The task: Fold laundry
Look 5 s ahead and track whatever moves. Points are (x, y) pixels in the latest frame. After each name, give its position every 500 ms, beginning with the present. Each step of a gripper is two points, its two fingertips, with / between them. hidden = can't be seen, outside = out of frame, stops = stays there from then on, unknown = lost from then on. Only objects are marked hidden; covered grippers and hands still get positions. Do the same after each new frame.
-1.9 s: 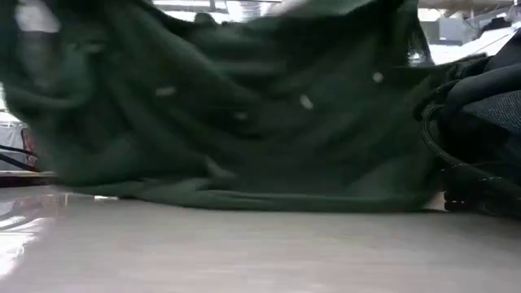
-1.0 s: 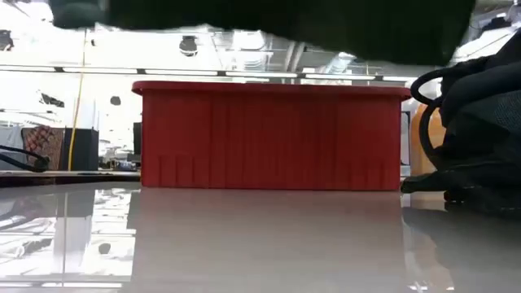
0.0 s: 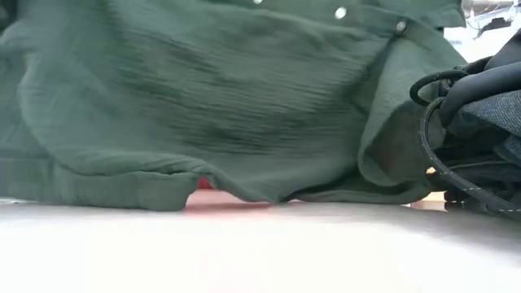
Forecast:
green button-up shirt: (220, 94) (234, 67) (213, 75) (210, 91) (215, 87) (233, 102) (235, 117) (233, 122) (232, 126) (252, 178) (269, 195)

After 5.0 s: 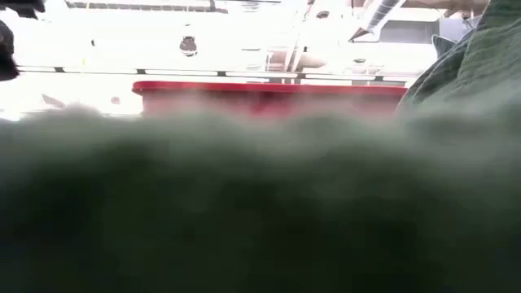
green button-up shirt: (269, 195) (269, 195) (269, 195) (269, 196) (271, 200) (281, 212) (274, 195) (267, 178) (265, 178) (265, 190) (264, 184)
red plastic bin: (271, 135) (271, 135) (271, 135) (271, 135) (272, 135) (274, 133) (277, 120) (280, 107) (280, 111) (278, 127) hidden
left gripper: outside (64, 146)/(75, 142) (20, 171)/(41, 167) (23, 189)/(40, 185) (36, 183)/(42, 181) (50, 151)/(57, 150) (36, 111)/(41, 109) (21, 71)/(26, 68) (19, 59)/(24, 56) (26, 67)/(32, 64) outside
right gripper: outside (350, 138)/(362, 137) (342, 153)/(355, 153) (335, 180)/(347, 180) (334, 177)/(340, 177) (326, 146)/(331, 146) (354, 114)/(360, 113) (383, 81)/(389, 79) (374, 89)/(381, 88) (341, 125)/(348, 124) outside

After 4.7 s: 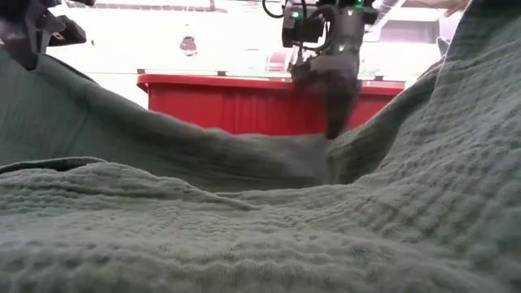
green button-up shirt: (265, 195) (263, 177) (261, 159) (260, 146) (269, 164) (281, 192) (281, 194) (281, 195) (281, 195) (280, 189) (278, 179)
left gripper: (29, 70)/(35, 68) outside outside outside outside outside outside outside outside outside (7, 190)/(19, 186)

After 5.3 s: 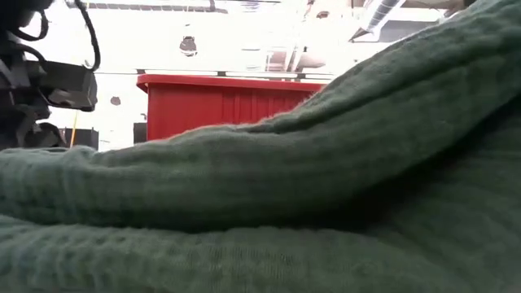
green button-up shirt: (281, 191) (281, 179) (274, 174) (261, 178) (244, 180) (224, 183) (218, 183) (215, 182) (212, 182) (207, 181) (204, 181)
left gripper: (16, 195)/(33, 191) (50, 195)/(62, 192) (45, 196)/(56, 193) (8, 199)/(20, 195) (13, 197)/(24, 193) (47, 183)/(56, 181) (43, 185)/(53, 182) (29, 189)/(42, 186) (15, 194)/(31, 190) (28, 177)/(39, 174) (49, 158)/(56, 156)
right gripper: outside (394, 20)/(408, 34) (407, 74)/(418, 77) (343, 163)/(351, 163) (348, 170)/(356, 170) (358, 125)/(362, 126) (354, 121)/(358, 121) (346, 126)/(351, 126) (338, 131)/(344, 132) (357, 143)/(367, 143) (376, 168)/(396, 170)

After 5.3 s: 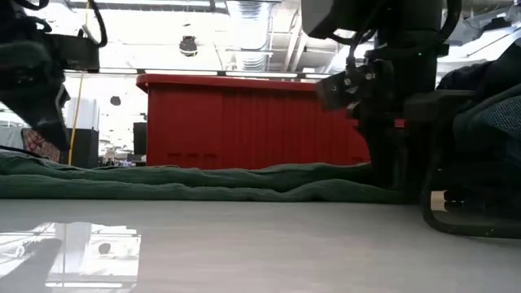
green button-up shirt: (204, 181) (204, 181) (204, 181) (199, 184) (196, 180) (212, 164) (224, 148) (222, 137) (217, 134) (213, 131) (213, 136)
left gripper: (64, 151)/(68, 148) (124, 146)/(128, 143) (162, 164)/(168, 160) (160, 195)/(167, 189) (142, 184)/(149, 180) (149, 160)/(155, 156) (209, 161)/(215, 156) (244, 173)/(251, 168) (232, 156)/(239, 151) (221, 140)/(226, 135) (250, 140)/(256, 135)
right gripper: (383, 194)/(411, 199) (372, 163)/(398, 174) (373, 165)/(395, 177) (378, 197)/(392, 203) (367, 180)/(374, 182) (360, 130)/(367, 132) (344, 61)/(351, 62) (332, 4)/(340, 4) outside outside outside

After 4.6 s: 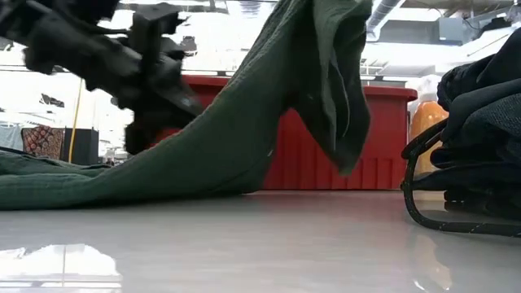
green button-up shirt: (212, 130) (214, 137) (214, 142) (180, 147) (157, 157) stops
left gripper: (218, 137)/(224, 132) (258, 140)/(264, 135) (256, 114)/(262, 109) (136, 48)/(142, 43) (101, 44)/(107, 39) (113, 55)/(119, 50) (133, 71)/(138, 67) (193, 55)/(199, 50) (252, 101)/(258, 97) (253, 142)/(261, 139) (244, 163)/(254, 160)
right gripper: outside outside outside (164, 28)/(173, 31) (125, 70)/(135, 73) (155, 87)/(164, 92) (248, 69)/(255, 76) (308, 29)/(314, 33) (376, 55)/(383, 58) (397, 88)/(405, 92) (402, 106)/(409, 111)

